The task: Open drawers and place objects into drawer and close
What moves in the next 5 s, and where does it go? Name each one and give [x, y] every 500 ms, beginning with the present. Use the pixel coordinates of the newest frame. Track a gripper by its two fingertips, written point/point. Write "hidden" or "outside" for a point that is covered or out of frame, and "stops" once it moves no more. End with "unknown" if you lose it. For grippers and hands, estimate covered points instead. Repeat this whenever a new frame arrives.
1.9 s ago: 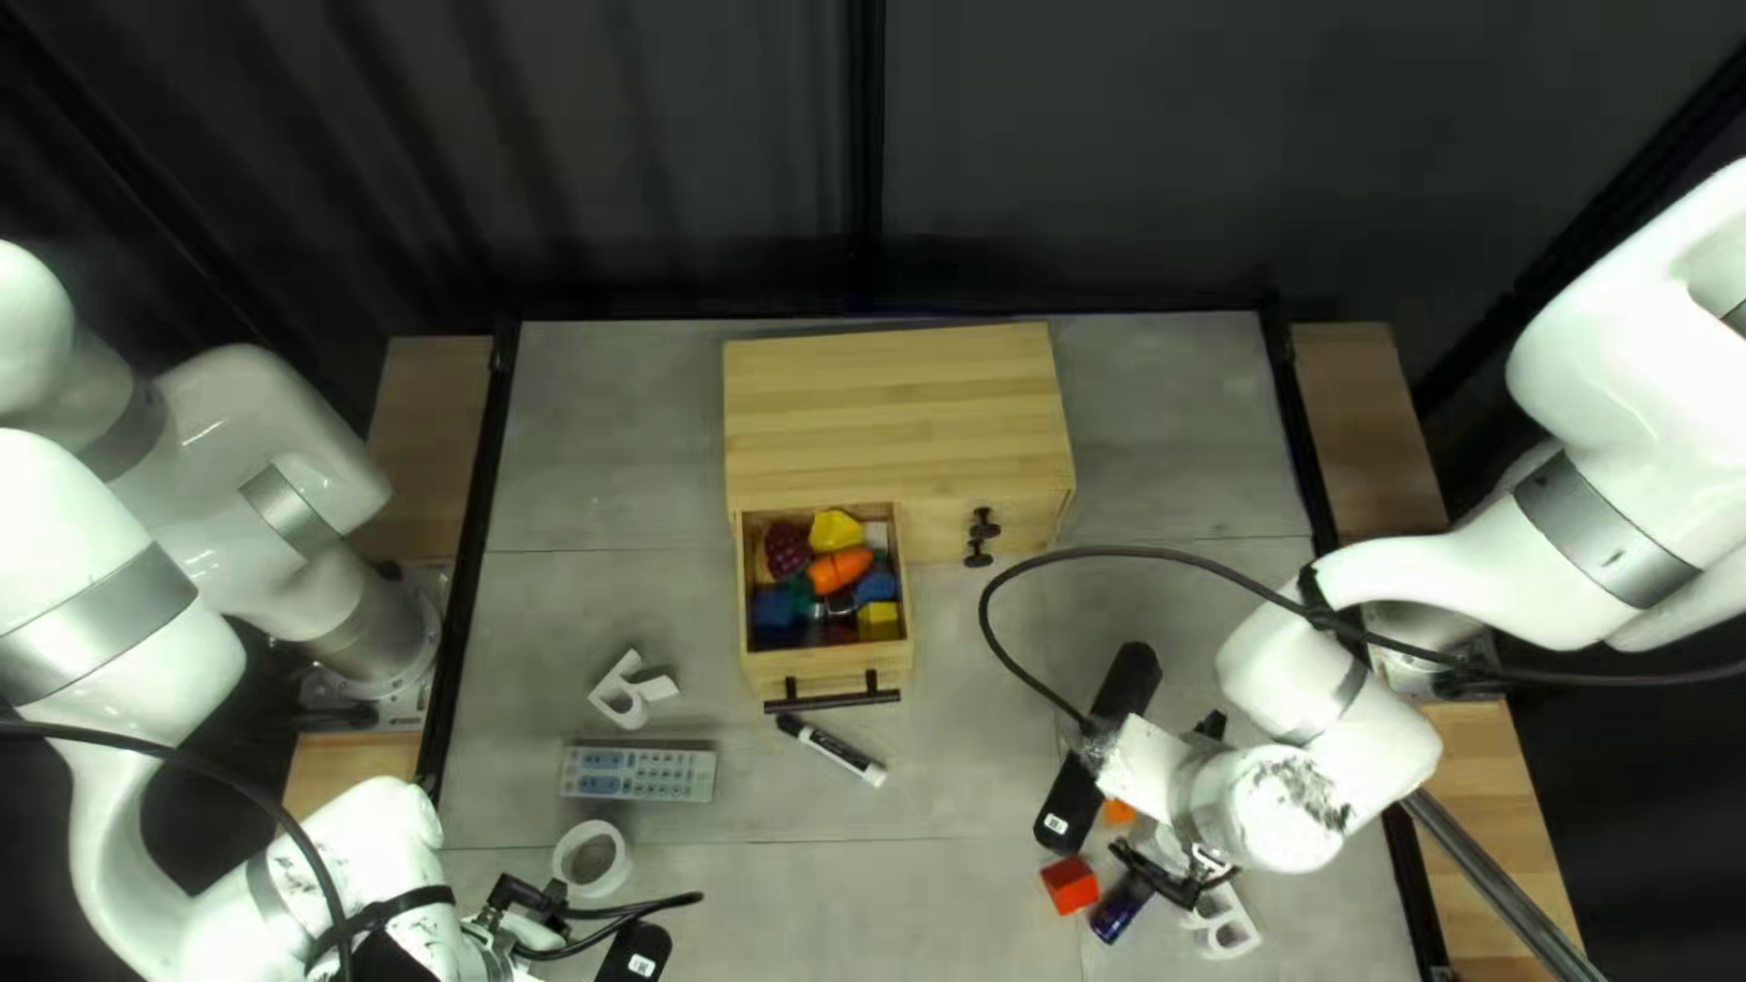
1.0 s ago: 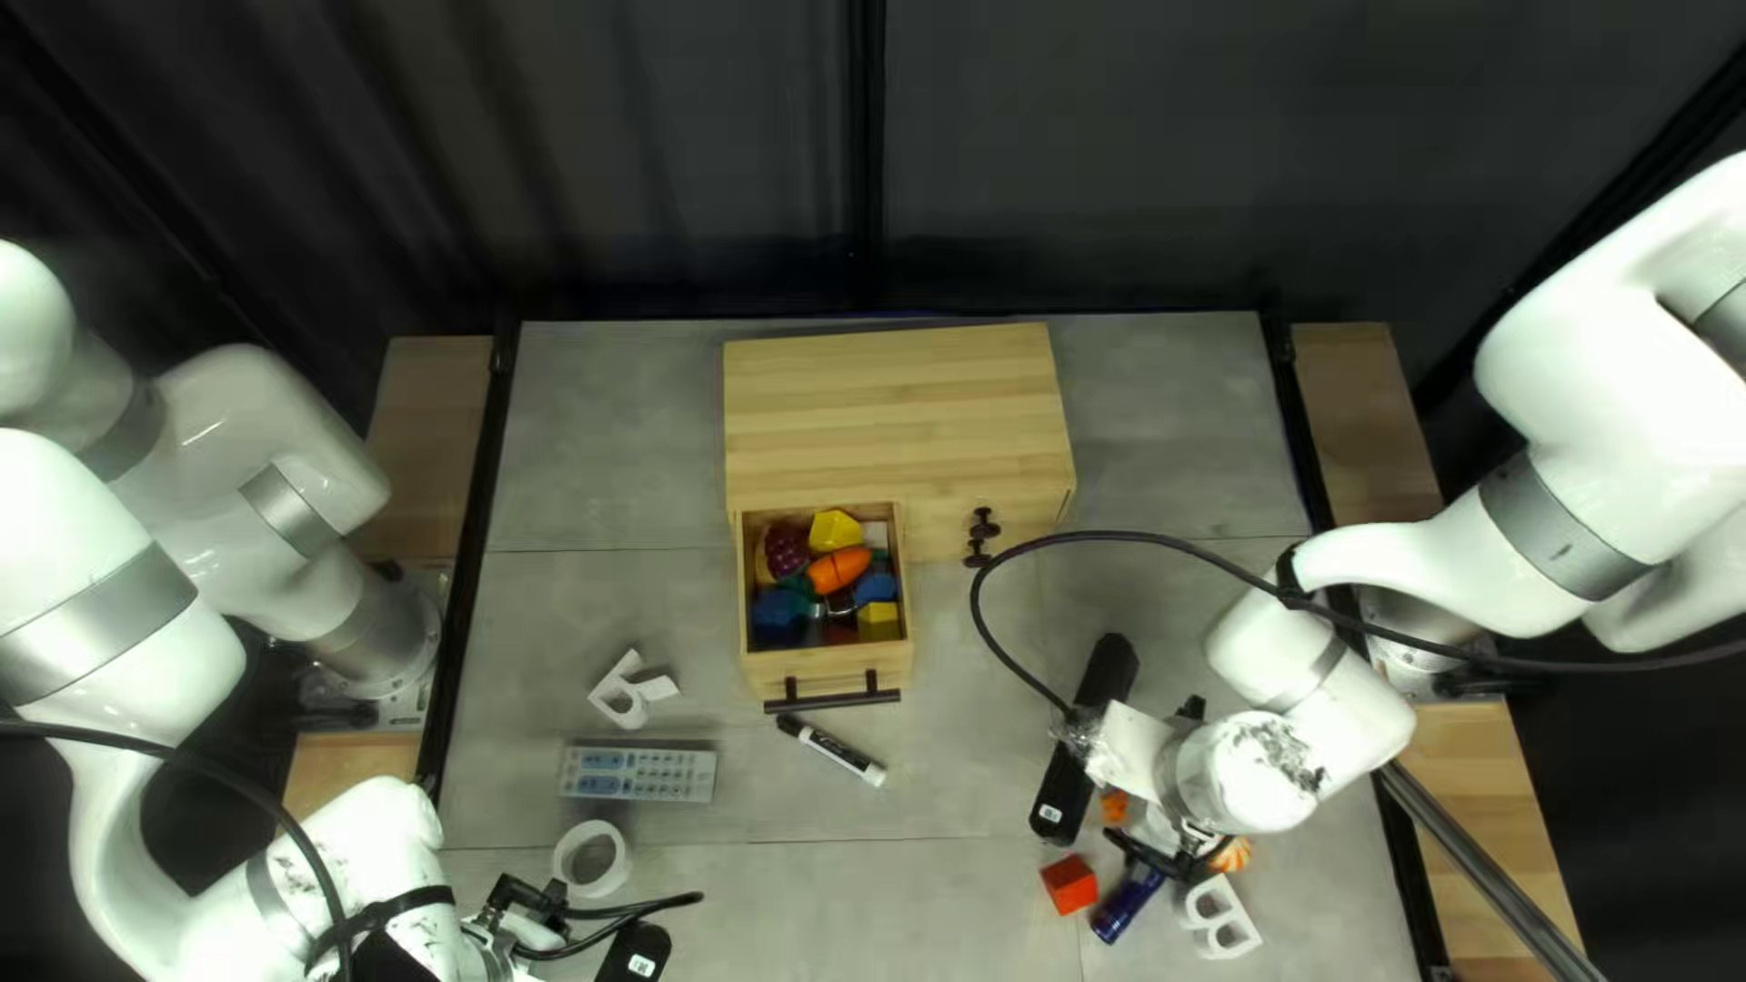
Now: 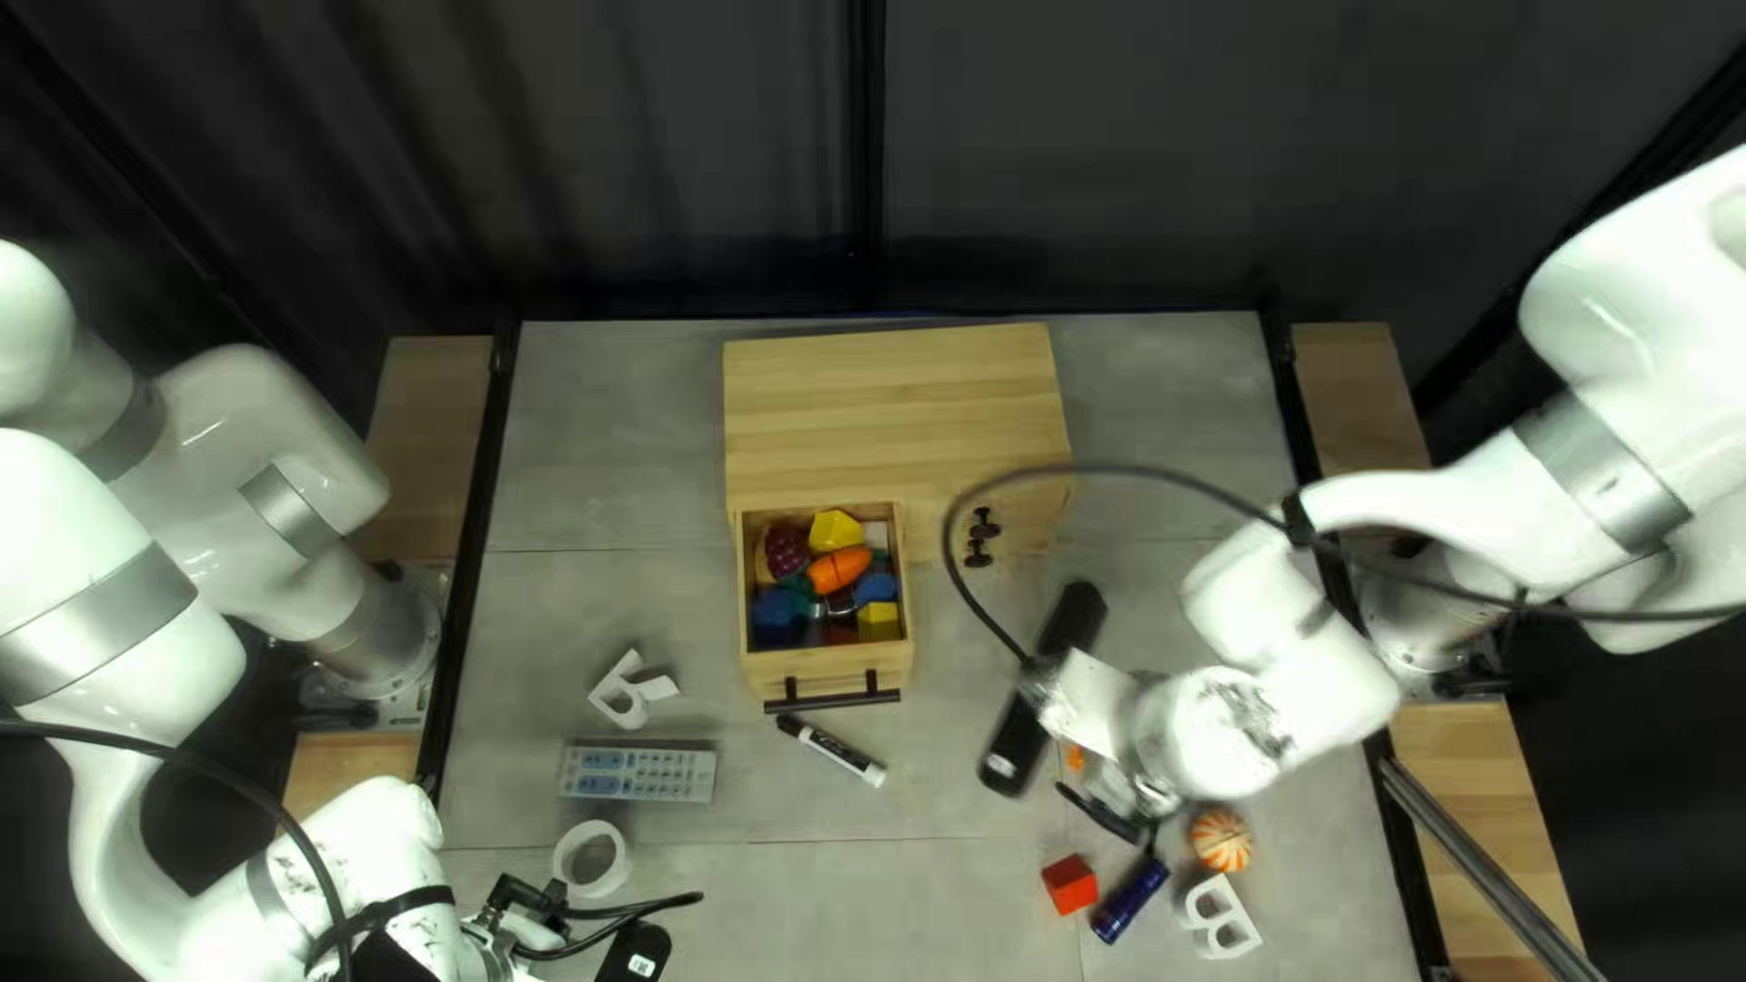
small orange block: [1080, 758] [995, 711] [909, 663] [837, 624] [822, 618] [807, 613] stops
red cube: [1069, 884] [1069, 884] [1069, 884] [1069, 884] [1069, 884] [1069, 884] hidden hidden hidden hidden [829, 540]
right gripper: [1069, 777]/[1094, 742] [983, 730]/[1008, 694] [896, 682]/[923, 646] [844, 666]/[874, 628] [930, 774]/[977, 728] [1017, 883]/[1079, 829] [1048, 916]/[1109, 863] [1048, 907]/[1098, 861] [1036, 867]/[1079, 826] [910, 707]/[952, 664] [796, 571]/[843, 528]

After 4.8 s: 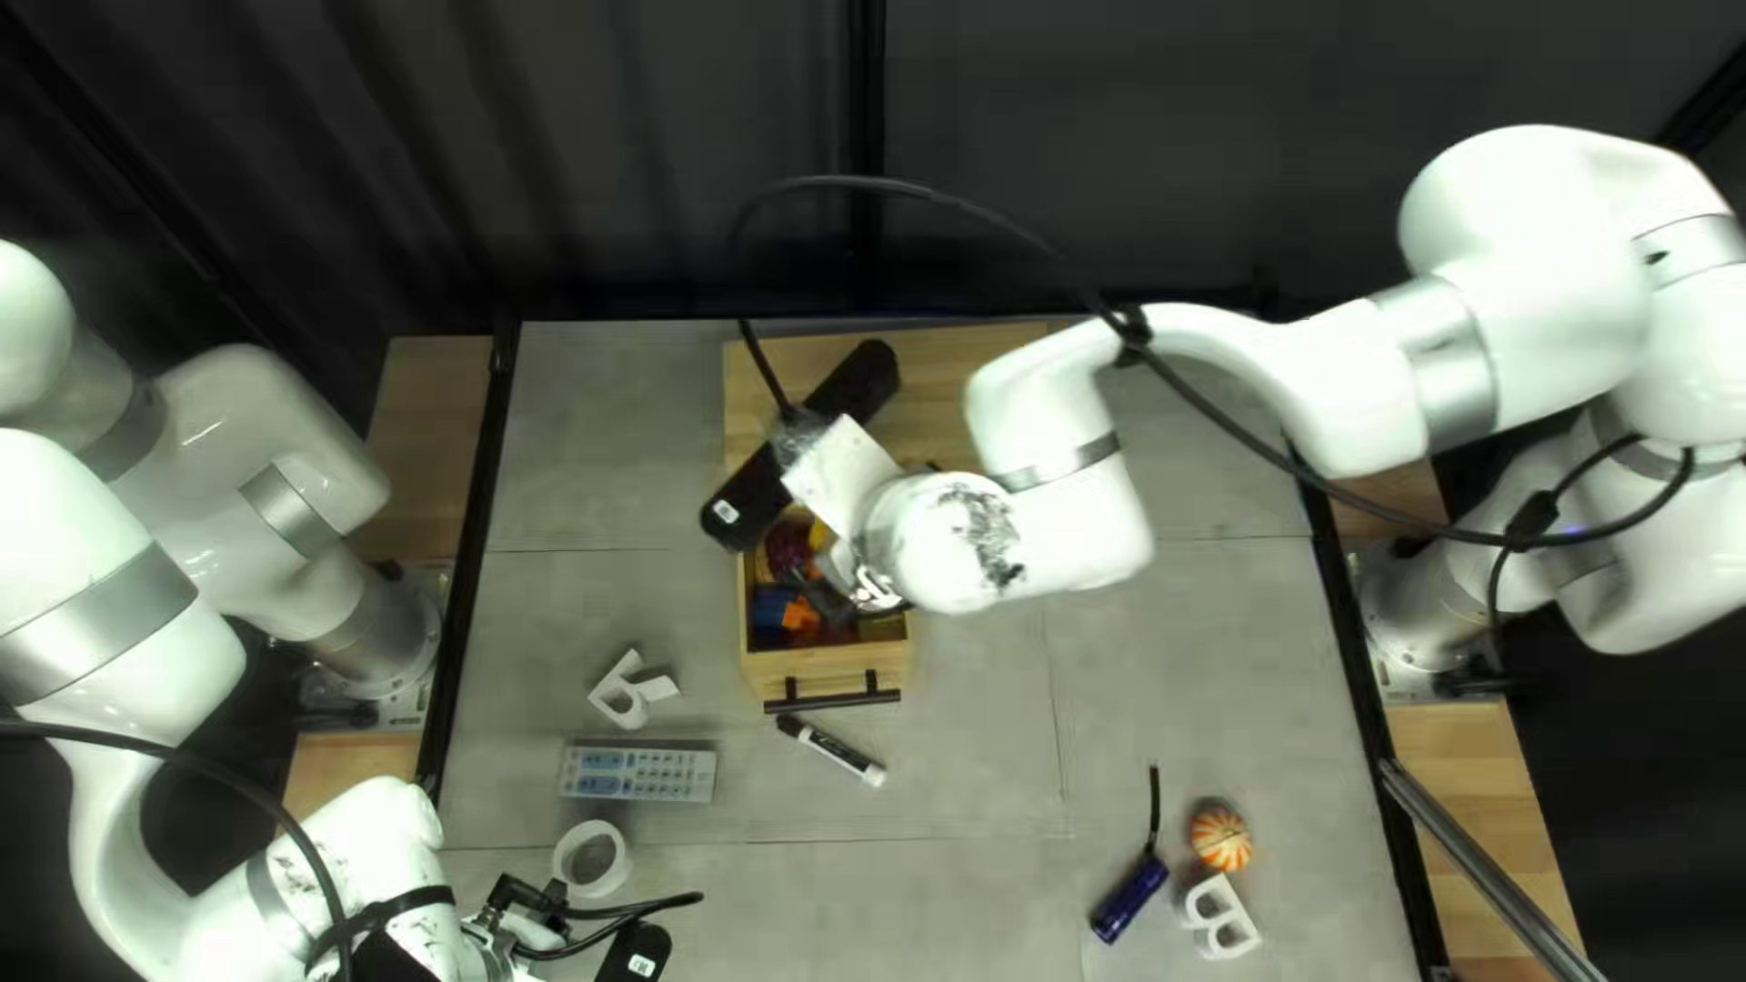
red cube: [829, 540] hidden [772, 586] stops
right gripper: [808, 562]/[851, 521] [772, 591]/[826, 541] [768, 639]/[830, 579] [1030, 841]/[1075, 765] [1182, 927]/[1173, 839] [1245, 925]/[1199, 849] [1265, 910]/[1204, 845] [1261, 895]/[1198, 833] [1256, 883]/[1194, 820] [1247, 871]/[1192, 813] [1242, 870]/[1194, 817]

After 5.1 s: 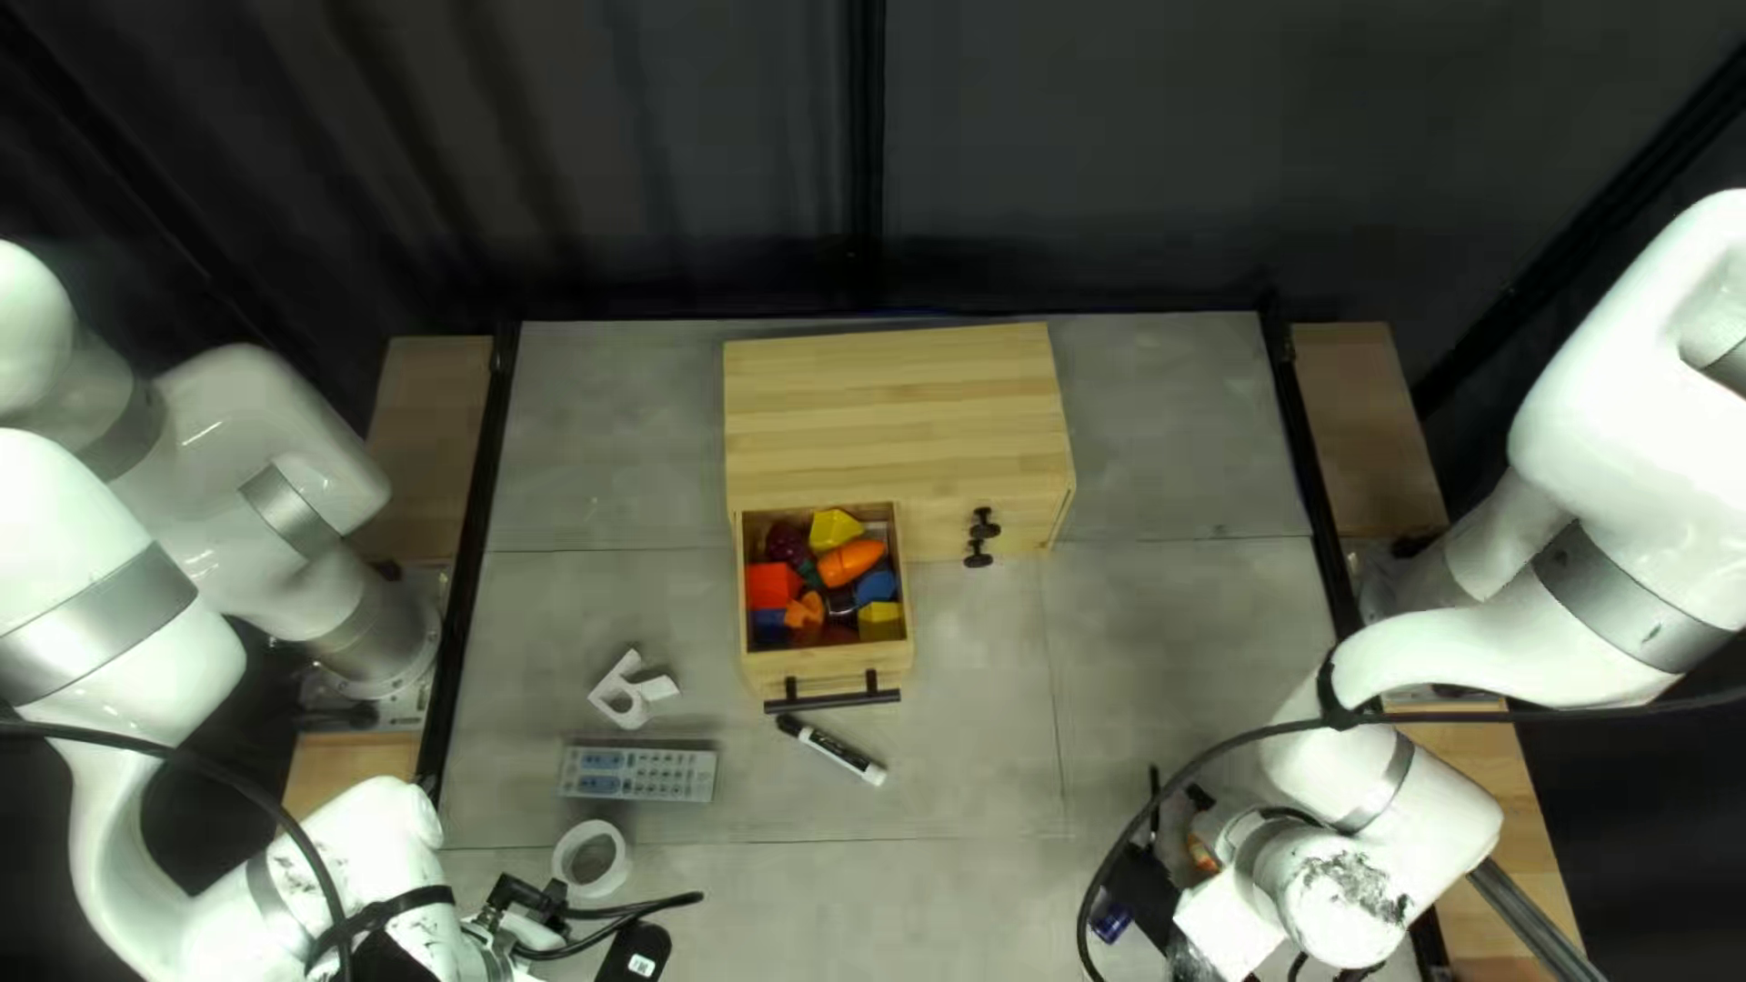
striped orange toy pumpkin: [1211, 840] [1209, 835] [1209, 840] [1209, 840] [1209, 840] [1209, 840] [1179, 783] hidden hidden [840, 600] [837, 600]
right gripper: [1241, 870]/[1195, 818] [1257, 860]/[1205, 805] [1263, 865]/[1203, 799] [1256, 865]/[1196, 801] [1244, 867]/[1184, 805] [1234, 862]/[1189, 815] [1200, 805]/[1160, 761] [1025, 729]/[1021, 669] [895, 676]/[908, 616] [847, 640]/[866, 582] [824, 631]/[855, 563]

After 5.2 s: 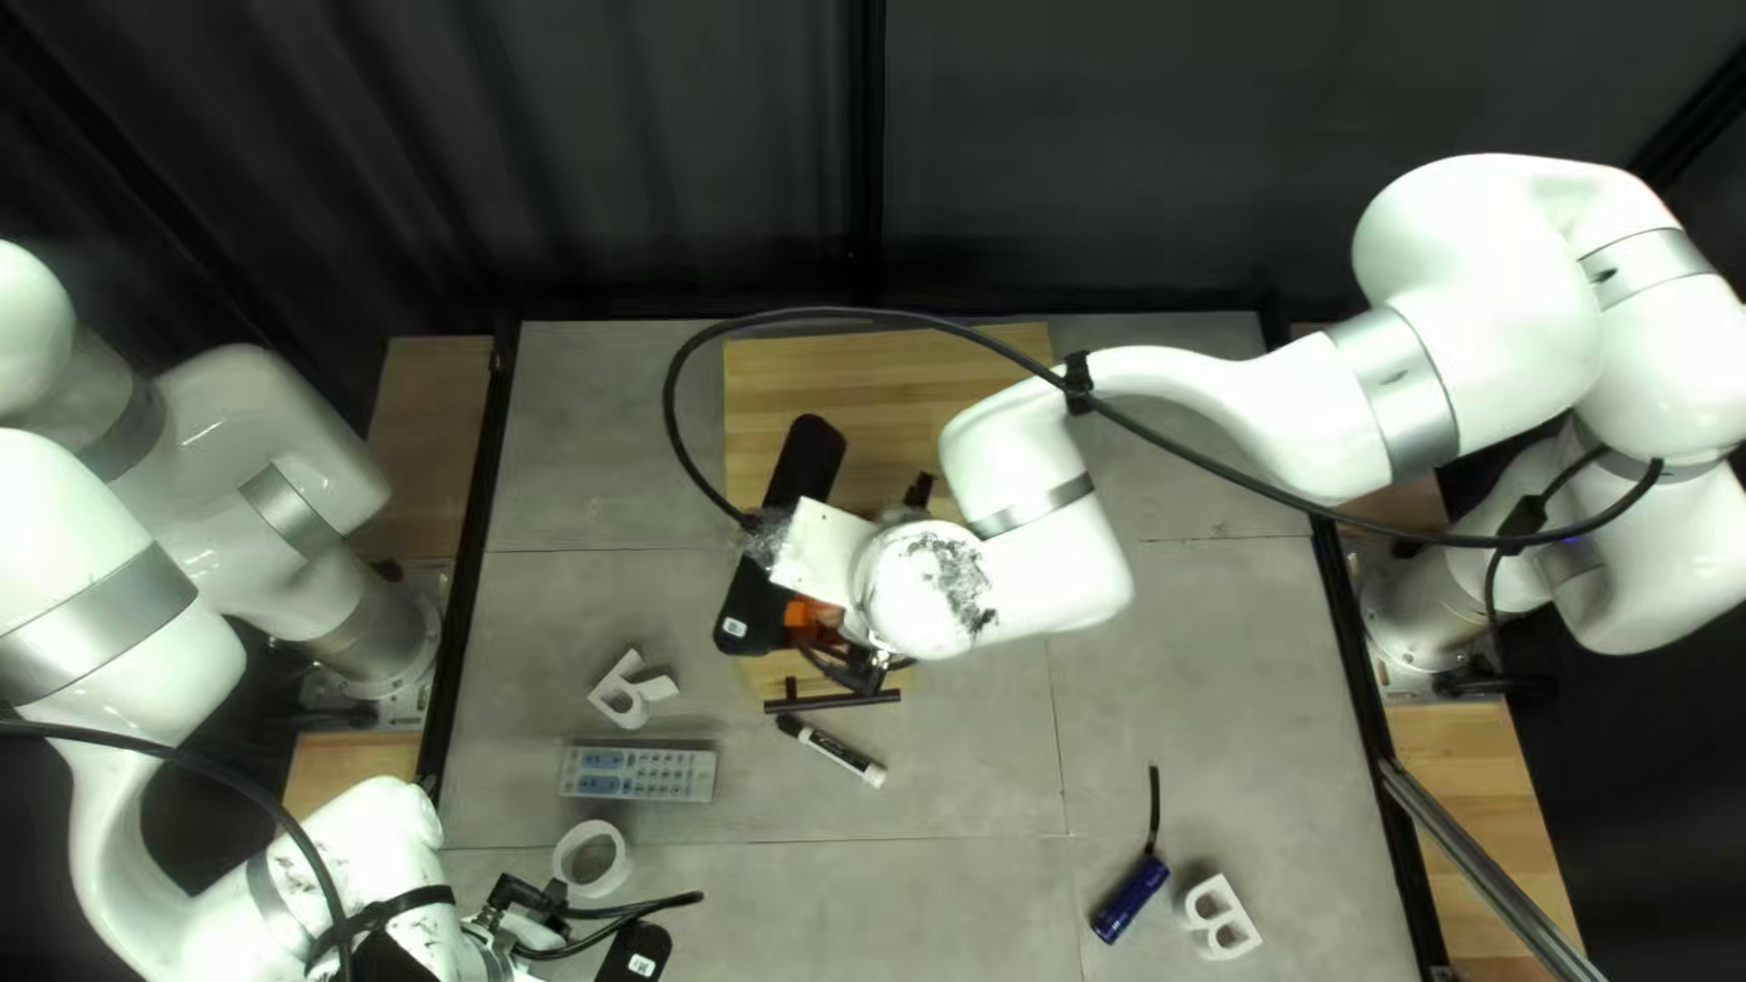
left gripper: [546, 914]/[480, 955] [546, 914]/[480, 955] [546, 914]/[480, 955] [546, 914]/[480, 955] [546, 914]/[480, 955] [546, 914]/[480, 955] [546, 914]/[480, 955] [568, 898]/[502, 943] [592, 869]/[523, 917] [604, 842]/[534, 893] [615, 838]/[543, 886]
right gripper: [821, 633]/[857, 559] [922, 657]/[974, 586] [1136, 909]/[1161, 839] [1238, 980]/[1232, 928] [1243, 980]/[1230, 912] [1281, 980]/[1258, 912] [1310, 976]/[1293, 893] [1311, 966]/[1299, 879] stops

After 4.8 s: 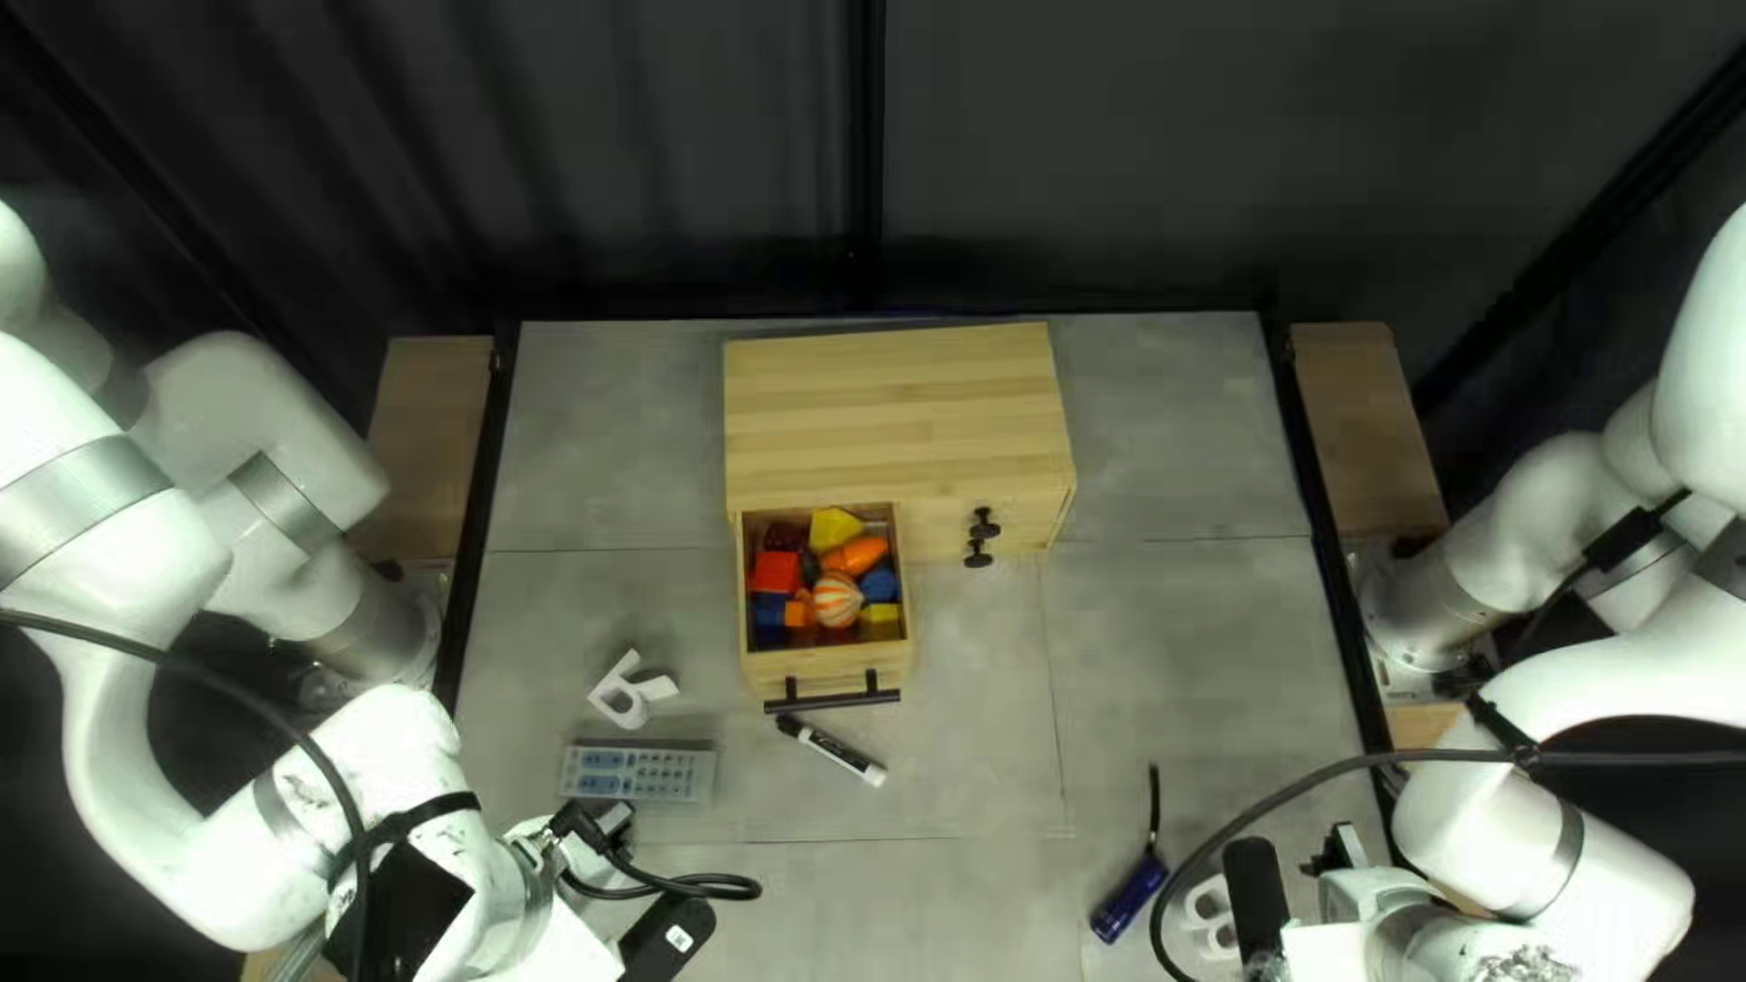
left gripper: [600, 829]/[532, 884] [645, 856]/[565, 888] [666, 842]/[584, 867] [695, 819]/[610, 837] [737, 780]/[651, 793] [751, 813]/[675, 813] [825, 751]/[778, 748] [841, 724]/[820, 724] [849, 714]/[830, 716] [853, 710]/[834, 712] [849, 695]/[830, 698]

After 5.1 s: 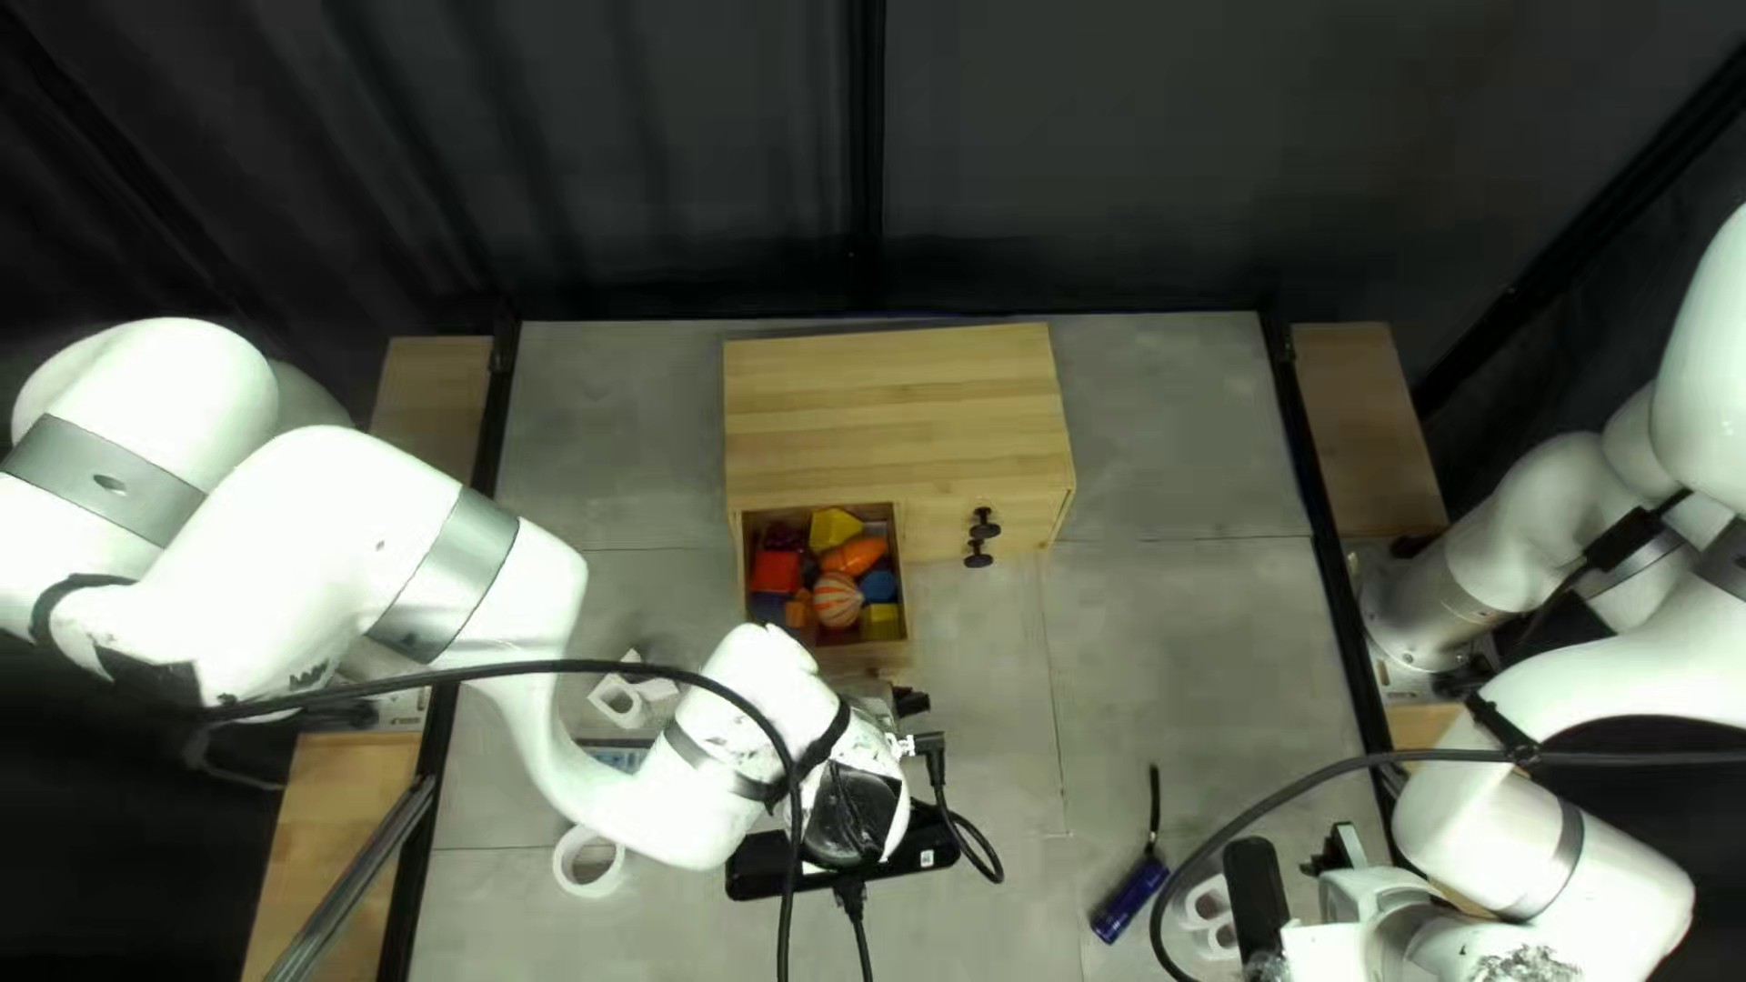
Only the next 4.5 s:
small orange block: [799, 611] [799, 611] [799, 610] [799, 602] [799, 589] [797, 575] [797, 566] [796, 547] [794, 532] hidden
red cube: [775, 573] [775, 573] [775, 572] [775, 567] [775, 554] [775, 540] [775, 530] [775, 516] hidden hidden
striped orange toy pumpkin: [835, 600] [835, 600] [835, 599] [835, 591] [835, 578] [835, 567] [834, 555] [832, 537] [832, 521] [829, 507]
wooden drawer with black handle: [824, 600] [824, 600] [824, 599] [824, 591] [824, 578] [821, 567] [821, 555] [821, 540] [819, 527] [819, 516]
left gripper: [848, 693]/[829, 696] [848, 693]/[829, 696] [846, 685]/[827, 688] [845, 675]/[826, 678] [843, 660]/[824, 663] [843, 646]/[824, 649] [843, 636]/[824, 639] [842, 616]/[823, 619] [837, 600]/[818, 602] [835, 584]/[816, 586]

